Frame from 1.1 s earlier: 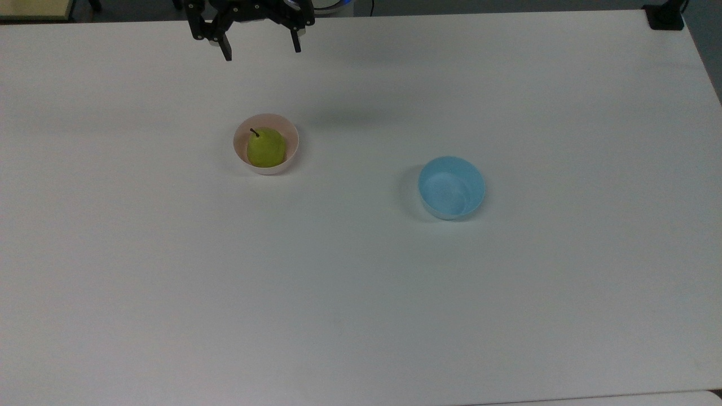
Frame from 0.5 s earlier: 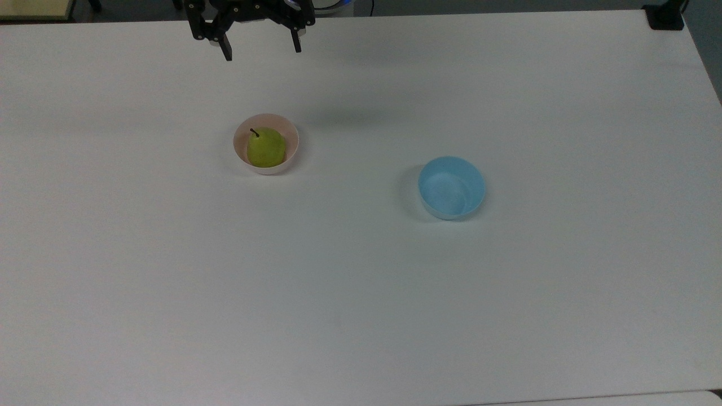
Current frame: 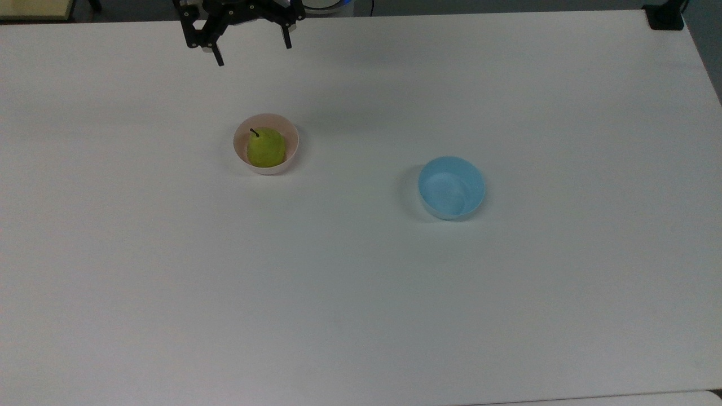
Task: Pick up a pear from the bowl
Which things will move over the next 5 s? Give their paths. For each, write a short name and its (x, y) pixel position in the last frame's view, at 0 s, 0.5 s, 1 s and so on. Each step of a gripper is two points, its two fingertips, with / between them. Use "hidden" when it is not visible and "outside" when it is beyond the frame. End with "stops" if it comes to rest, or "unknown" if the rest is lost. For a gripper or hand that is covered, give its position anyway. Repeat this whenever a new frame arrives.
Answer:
green pear: (266, 148) (266, 148) (266, 148) (266, 148) (266, 149) (264, 149) (264, 148) (266, 143) (259, 113) (242, 88) (183, 103)
gripper: (223, 58)/(284, 43) (224, 84)/(279, 69) (228, 125)/(278, 112) (232, 140)/(279, 128) (240, 147)/(276, 138) (247, 147)/(273, 140) (248, 147)/(273, 140) (250, 139)/(276, 132) (238, 100)/(268, 93) (229, 76)/(261, 69) (155, 94)/(189, 87)

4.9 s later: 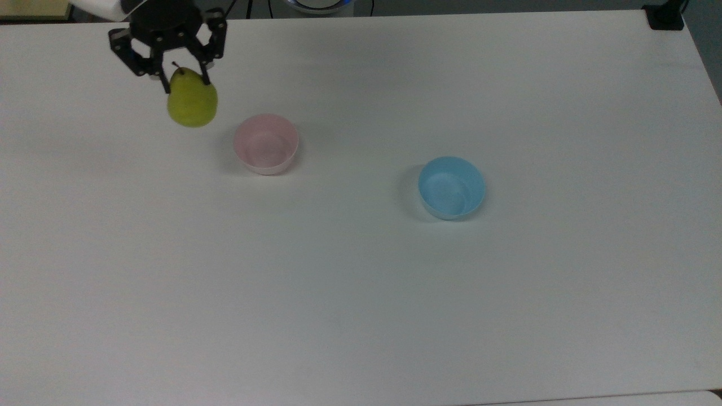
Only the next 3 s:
green pear: (192, 98) (110, 146) (95, 171) (93, 183) stops
gripper: (166, 88)/(200, 81) (87, 137)/(119, 131) (66, 167)/(96, 163) (72, 179)/(101, 174) (64, 177)/(99, 173) (52, 90)/(117, 84) outside

